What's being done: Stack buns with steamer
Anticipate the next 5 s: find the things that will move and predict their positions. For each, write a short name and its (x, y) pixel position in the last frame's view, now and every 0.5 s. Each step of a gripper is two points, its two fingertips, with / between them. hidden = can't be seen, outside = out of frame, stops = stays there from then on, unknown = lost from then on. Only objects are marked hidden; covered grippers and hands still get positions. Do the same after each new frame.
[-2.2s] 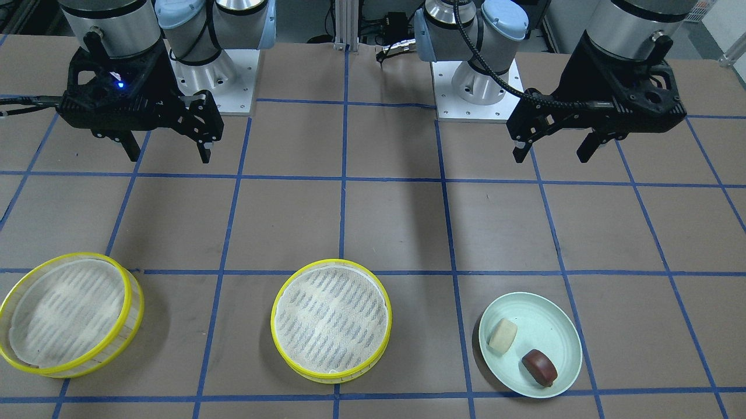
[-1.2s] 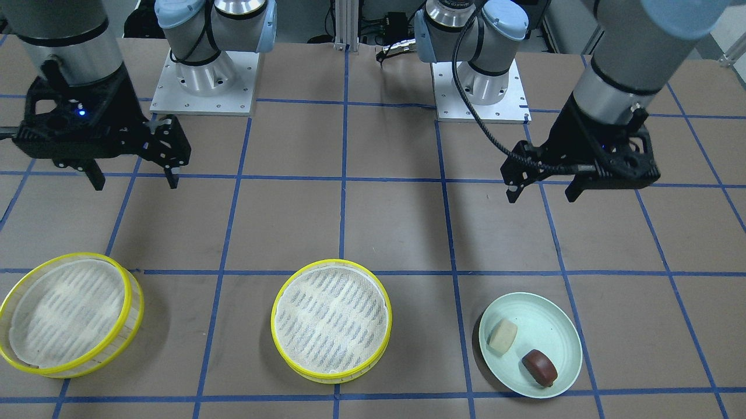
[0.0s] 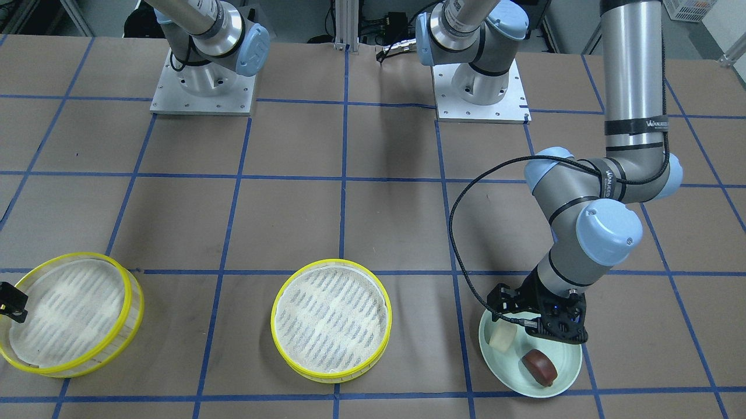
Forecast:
yellow-rimmed steamer tray: (71, 314) (71, 314) (71, 314) (73, 306) (75, 296) (78, 286) (138, 284) (216, 283) (295, 283) (314, 300) (327, 312)
white bun: (502, 336) (510, 343) (517, 350) (476, 342) (423, 331) (370, 319) (358, 315) (360, 314) (362, 312) hidden hidden
robot's left gripper: (537, 324)/(496, 317) (522, 330)/(491, 324) (519, 339)/(512, 337) (493, 348)/(488, 348) (397, 332)/(393, 333) (368, 308)/(363, 309) (382, 302)/(343, 302) (469, 325)/(421, 324) (555, 339)/(505, 335) (585, 342)/(539, 346) (572, 350)/(536, 365)
robot's right gripper: (20, 319)/outside (26, 320)/outside (24, 319)/outside (14, 319)/(6, 320) (16, 310)/(11, 310) (14, 293)/(9, 294) (36, 277)/(31, 277) (111, 260)/(105, 259) (230, 272)/(225, 271) (262, 294)/(257, 293) (273, 297)/(268, 296)

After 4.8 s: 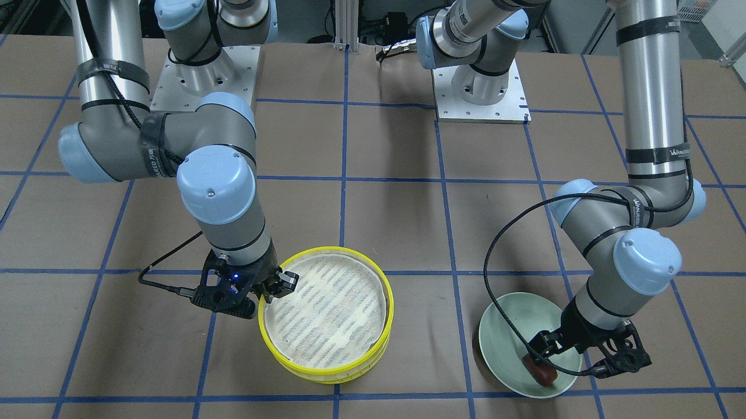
brown bun: (539, 367) (541, 369) (541, 370) (494, 359) (434, 344) (383, 329) (360, 317) (372, 314) (362, 314) stops
robot's left gripper: (576, 348)/(536, 359) (565, 353)/(531, 369) (546, 363)/(530, 372) (547, 370)/(541, 373) (460, 356)/(456, 358) (376, 323)/(372, 325) (368, 308)/(347, 318) (381, 298)/(341, 315) (452, 285)/(404, 293) (551, 238)/(496, 242) (558, 178)/(502, 182)
robot's right gripper: (270, 297)/(265, 296) (274, 297)/(269, 296) (281, 296)/(263, 292) (276, 280)/(225, 272) (214, 196)/(150, 197) (210, 168)/(144, 173) (210, 155)/(145, 160) (212, 148)/(149, 152) (215, 146)/(152, 151) (209, 144)/(146, 148) (204, 135)/(140, 139)

